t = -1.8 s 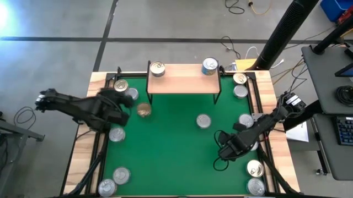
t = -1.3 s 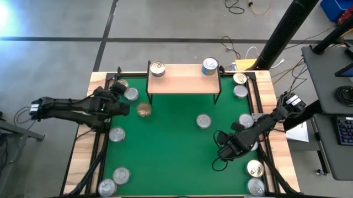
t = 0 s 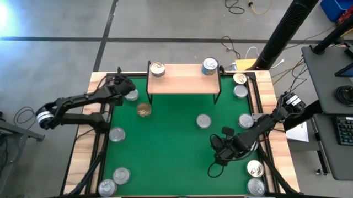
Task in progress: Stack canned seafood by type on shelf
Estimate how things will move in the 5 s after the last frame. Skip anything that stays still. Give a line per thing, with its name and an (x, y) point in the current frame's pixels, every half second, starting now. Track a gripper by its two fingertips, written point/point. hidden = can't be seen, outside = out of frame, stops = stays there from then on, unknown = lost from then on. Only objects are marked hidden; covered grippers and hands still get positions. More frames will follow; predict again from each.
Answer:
gold-lidded seafood can: (121, 86) (121, 86) (122, 88) (123, 94) (129, 110) (134, 126) (137, 136) (137, 136) (137, 136) (138, 136) (159, 148)
robot's left gripper: (121, 85)/(121, 84) (118, 85)/(118, 84) (125, 86)/(126, 85) (119, 99)/(120, 98) (126, 114)/(127, 113) (138, 134)/(139, 134) (141, 135)/(142, 136) (118, 128)/(118, 128) (120, 130)/(120, 130) (128, 131)/(128, 131) (159, 134)/(159, 134)
robot's right gripper: (217, 146)/(217, 146) (214, 141)/(214, 141) (214, 141)/(214, 141) (213, 142)/(213, 142) (209, 157)/(209, 157) (211, 164)/(211, 164) (208, 165)/(208, 165) stops

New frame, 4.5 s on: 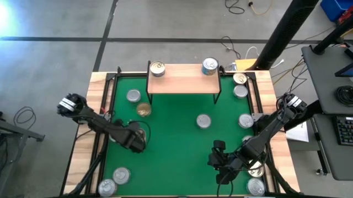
gold-lidded seafood can: (138, 136) (159, 148) (162, 151) (165, 154) (166, 155) (166, 155) (167, 155) (172, 178) (172, 177) (168, 174) (167, 173)
robot's left gripper: (130, 131)/(130, 131) (161, 136)/(161, 136) (169, 149)/(169, 149) (152, 165)/(152, 165) (148, 166)/(148, 167) (154, 173)/(154, 173) (161, 160)/(162, 160) (157, 156)/(157, 156) (147, 183)/(147, 183) (151, 193)/(152, 193) (147, 176)/(147, 176)
robot's right gripper: (208, 164)/(208, 164) (208, 164)/(208, 164) (208, 160)/(208, 160) (205, 162)/(205, 162) (186, 161)/(186, 161) (166, 156)/(166, 156) (170, 158)/(170, 158) (173, 169)/(173, 169) (183, 185)/(183, 184) (176, 171)/(176, 171) (179, 176)/(179, 176)

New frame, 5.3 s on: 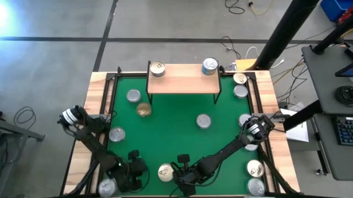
robot's left gripper: (147, 170)/(147, 170) (152, 167)/(152, 175) (159, 165)/(158, 178) (162, 168)/(162, 182) (162, 169)/(161, 182) (160, 166)/(160, 180) (157, 157)/(158, 170) (157, 156)/(159, 169) (159, 160)/(159, 170) (157, 157)/(159, 170) (163, 165)/(163, 179)
robot's right gripper: (178, 177)/(178, 177) (177, 177)/(177, 175) (172, 182)/(171, 177) (172, 181)/(171, 176) (172, 174)/(171, 169) (172, 175)/(170, 166) (172, 177)/(169, 165) stops

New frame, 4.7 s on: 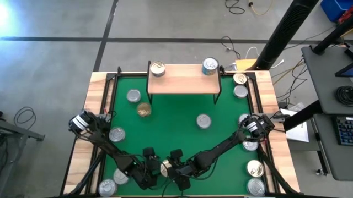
gold-lidded seafood can: (167, 168) (172, 166) (170, 155) (171, 152) (172, 152) (173, 156) (172, 159) (172, 162) (173, 163) (176, 161) (176, 160)
robot's left gripper: (160, 159)/(161, 173) (168, 168)/(167, 183) (173, 172)/(172, 187) (167, 161)/(169, 175) (166, 154)/(169, 167) (164, 154)/(167, 168) (164, 157)/(167, 170) (168, 160)/(170, 174) (168, 159)/(171, 172) (168, 160)/(171, 174) (170, 154)/(174, 168)
robot's right gripper: (173, 178)/(169, 164) (172, 176)/(168, 162) (172, 175)/(168, 161) (180, 170)/(176, 156) (175, 175)/(172, 161) (182, 169)/(180, 155) (177, 174)/(175, 160) (178, 178)/(175, 164) (178, 177)/(175, 163) (183, 173)/(180, 159) (182, 173)/(180, 159)

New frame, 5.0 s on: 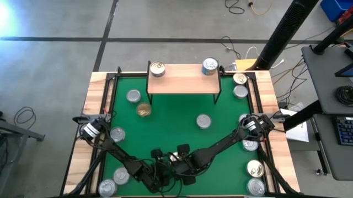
gold-lidded seafood can: (176, 160) (179, 160) (183, 159) (183, 159) (180, 160) (179, 161) (180, 160) (165, 142) (148, 93) (148, 65) (156, 64)
robot's left gripper: (170, 154)/(174, 168) (175, 153)/(179, 167) (172, 150)/(177, 164) (173, 157)/(175, 172) (176, 156)/(178, 171) (179, 154)/(181, 170) (179, 155)/(181, 169) (163, 133)/(168, 148) (143, 89)/(155, 98) (143, 65)/(155, 69) (152, 64)/(164, 68)
robot's right gripper: (182, 173)/(180, 159) (183, 175)/(180, 161) (187, 177)/(184, 162) (197, 165)/(195, 150) (191, 159)/(188, 146) (184, 166)/(181, 152) (187, 164)/(184, 151) (189, 150)/(188, 136) (178, 142)/(175, 129) (169, 121)/(166, 107) (175, 116)/(172, 103)

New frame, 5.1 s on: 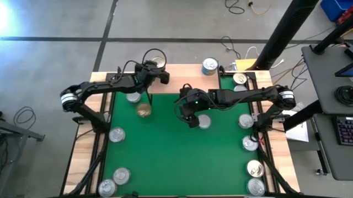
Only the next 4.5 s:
robot's left gripper: (152, 64)/(164, 68) (150, 64)/(163, 68) (149, 66)/(162, 71) (150, 70)/(162, 77) (147, 75)/(159, 83) (145, 86)/(157, 99) (156, 138)/(159, 156) (169, 151)/(174, 167) (174, 158)/(178, 175) (170, 168)/(173, 185)
robot's right gripper: (178, 117)/(174, 103) (183, 120)/(181, 107) (183, 120)/(181, 107) (183, 120)/(181, 107) (183, 118)/(181, 105) (177, 108)/(177, 93) (181, 138)/(175, 124) (200, 160)/(197, 147) (205, 133)/(207, 121) (211, 121)/(213, 118)

